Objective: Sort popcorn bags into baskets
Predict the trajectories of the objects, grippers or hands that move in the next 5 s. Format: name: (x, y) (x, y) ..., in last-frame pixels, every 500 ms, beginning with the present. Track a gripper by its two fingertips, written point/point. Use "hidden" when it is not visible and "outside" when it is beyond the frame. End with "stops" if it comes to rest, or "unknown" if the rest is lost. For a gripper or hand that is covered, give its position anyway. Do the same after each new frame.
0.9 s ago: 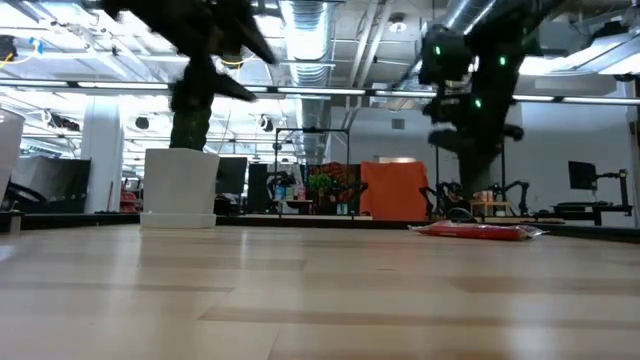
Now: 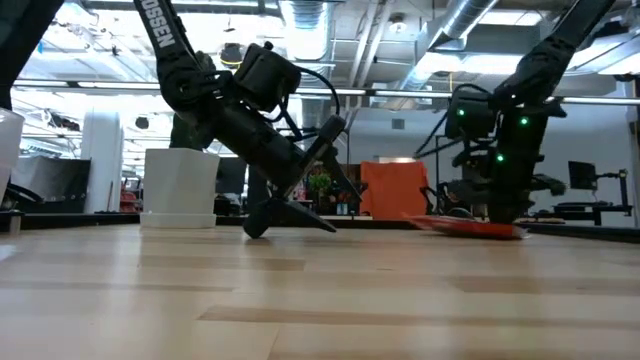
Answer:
red popcorn bag: (466, 227) (389, 229) (393, 230) (387, 228) (361, 220) (336, 204) (218, 139) (100, 74) (6, 22) hidden hidden
robot's left gripper: (342, 228)/(362, 199) (337, 230)/(358, 203) (337, 233)/(358, 207) (338, 231)/(356, 209) (340, 230)/(357, 208) (348, 221)/(349, 219) (314, 117)/(315, 116) outside outside outside outside
robot's right gripper: (496, 240)/(498, 240) (420, 233)/(422, 234) (384, 187)/(386, 188) (468, 237)/(470, 238) (424, 240)/(426, 241) (414, 209)/(416, 210) (464, 115)/(465, 116) (483, 109)/(484, 110) (479, 121)/(480, 122) stops

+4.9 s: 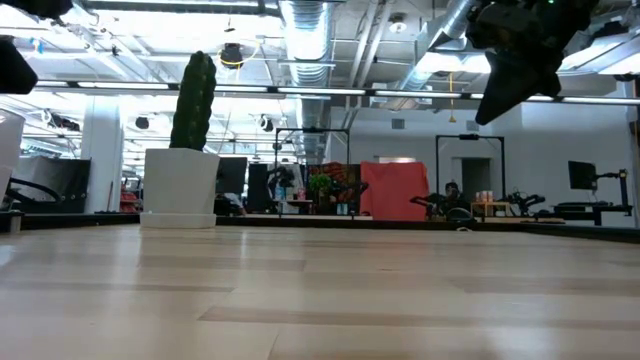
robot's left gripper: outside outside (230, 44)/(233, 1) (218, 52)/(204, 7) (178, 129)/(172, 95) stops
robot's right gripper: (480, 121)/(481, 122) (459, 77)/(460, 78) outside outside (511, 59)/(510, 62) (503, 92)/(502, 95) stops

